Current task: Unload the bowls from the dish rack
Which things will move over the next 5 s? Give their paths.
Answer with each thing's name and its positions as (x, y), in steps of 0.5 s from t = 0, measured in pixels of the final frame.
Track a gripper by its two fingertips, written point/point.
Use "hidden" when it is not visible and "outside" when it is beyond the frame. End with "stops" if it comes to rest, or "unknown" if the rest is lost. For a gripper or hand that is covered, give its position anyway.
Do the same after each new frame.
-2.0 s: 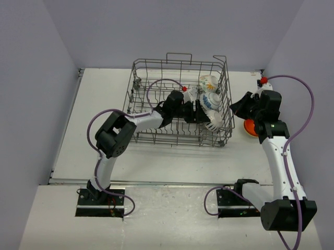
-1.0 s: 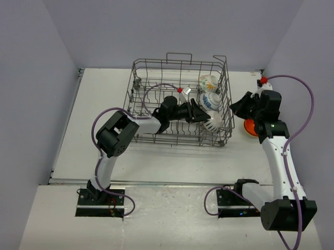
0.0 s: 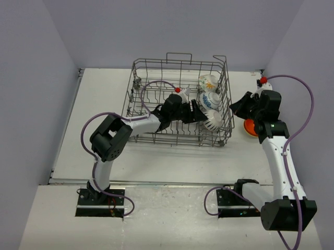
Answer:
white bowl with dark stripes: (213, 120) (213, 120) (214, 119) (217, 118) (218, 117) (218, 117) (217, 118) (216, 118) (215, 116) (216, 115) (217, 114)
robot's left gripper: (200, 119)/(207, 118) (204, 119)/(210, 117) (207, 118)/(211, 116) (210, 115)/(213, 113) (213, 116)/(218, 114) (213, 118)/(217, 116) (213, 118)/(216, 116) (212, 119)/(215, 117) (221, 109)/(221, 109) (216, 122)/(219, 122) (212, 123)/(218, 123)

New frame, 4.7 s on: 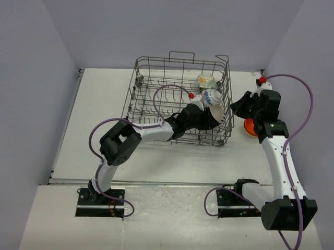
white bowl with dark stripes: (217, 115) (217, 113) (217, 111) (217, 110) (214, 110) (216, 110) (216, 110) (217, 109) (213, 112) (209, 109) (205, 96)
robot's left gripper: (213, 124)/(218, 124) (213, 120)/(219, 120) (219, 117)/(220, 118) (216, 115)/(216, 115) (207, 117)/(207, 117) (213, 113)/(217, 115) (216, 113)/(222, 117) (220, 115)/(221, 116) (218, 119)/(218, 119) (214, 114)/(214, 114) (210, 98)/(210, 98)

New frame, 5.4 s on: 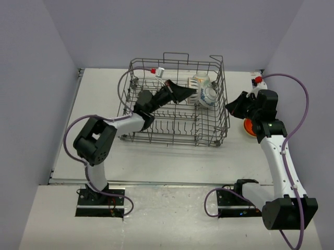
white bowl with dark stripes: (196, 91) (141, 73) (100, 90) (88, 102) (86, 108) (87, 114) stops
robot's left gripper: (195, 90)/(195, 90) (144, 70)/(144, 70) (93, 80)/(93, 80) (99, 98)/(99, 98) (95, 101)/(95, 101) (96, 110)/(96, 110) (94, 112)/(96, 111) (91, 90)/(99, 85) (160, 53)/(166, 48) (186, 74)/(191, 69) (190, 85)/(196, 80)
robot's right gripper: (227, 106)/(227, 106) (226, 109)/(232, 111) (229, 106)/(238, 108) (229, 107)/(236, 110) (227, 103)/(233, 105) (224, 101)/(231, 104) (222, 99)/(228, 102) (220, 98)/(227, 101) (222, 95)/(231, 100) (221, 98)/(230, 102) (222, 98)/(231, 103)

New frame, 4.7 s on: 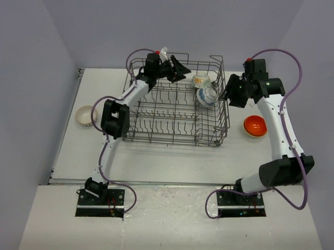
grey wire dish rack: (175, 104) (175, 104) (175, 104) (176, 103) (176, 102) (175, 106) (174, 111) (172, 113) stops
blue and white floral bowl: (207, 97) (207, 97) (207, 97) (207, 97) (208, 97) (206, 99) (203, 102) stops
white bowl with yellow flower: (201, 81) (201, 80) (201, 80) (203, 80) (204, 80) (201, 82) (196, 85) (193, 86) stops
robot's left gripper: (186, 77)/(191, 72) (192, 88)/(197, 83) (193, 93)/(199, 89) (194, 94)/(199, 91) (196, 92)/(199, 90) (191, 97)/(194, 96) (186, 105)/(191, 102) (192, 89)/(200, 86) (194, 99)/(202, 96) (193, 105)/(200, 101) (193, 107)/(200, 103)
robot's right gripper: (220, 99)/(230, 103) (223, 98)/(230, 101) (227, 102)/(227, 102) (226, 102)/(226, 102) (226, 102)/(226, 102) (226, 104)/(226, 104) (226, 108)/(226, 108) stops

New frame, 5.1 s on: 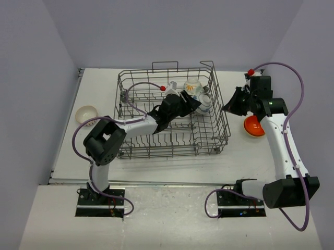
blue and white floral bowl: (201, 104) (201, 104) (201, 104) (201, 104) (202, 103) (203, 101) (202, 99) (202, 92) (197, 86) (143, 61) (115, 90)
robot's left gripper: (193, 107)/(200, 103) (193, 110)/(200, 105) (194, 109)/(202, 105) (194, 108)/(201, 103) (197, 104)/(203, 101) (205, 101)/(206, 100) (205, 95)/(205, 94) (203, 84)/(203, 84) (199, 82)/(199, 82) (153, 49)/(153, 49) (90, 87)/(91, 87)

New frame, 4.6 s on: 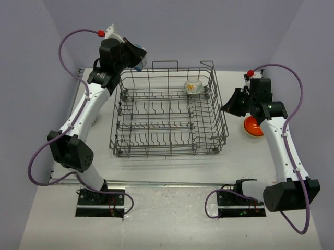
blue and white floral bowl: (137, 58) (112, 94) (87, 131) (83, 141) (84, 142) (84, 142) (81, 142) stops
robot's left gripper: (144, 52)/(145, 51) (88, 92)/(89, 92) (88, 132)/(89, 131) (92, 139)/(92, 139) (89, 135)/(95, 131) (126, 77)/(134, 71) (167, 85)/(173, 82) (165, 86)/(171, 84) (163, 81)/(165, 81) (162, 88)/(162, 88) (161, 92)/(161, 92)
robot's right gripper: (222, 109)/(222, 109) (221, 109)/(221, 109) (220, 109)/(220, 109) (220, 110)/(220, 110) (220, 110)/(220, 110) (220, 110)/(220, 110) (226, 93)/(232, 96) (187, 77)/(201, 78) (182, 85)/(182, 85) (182, 83)/(182, 83) (182, 87)/(182, 87)

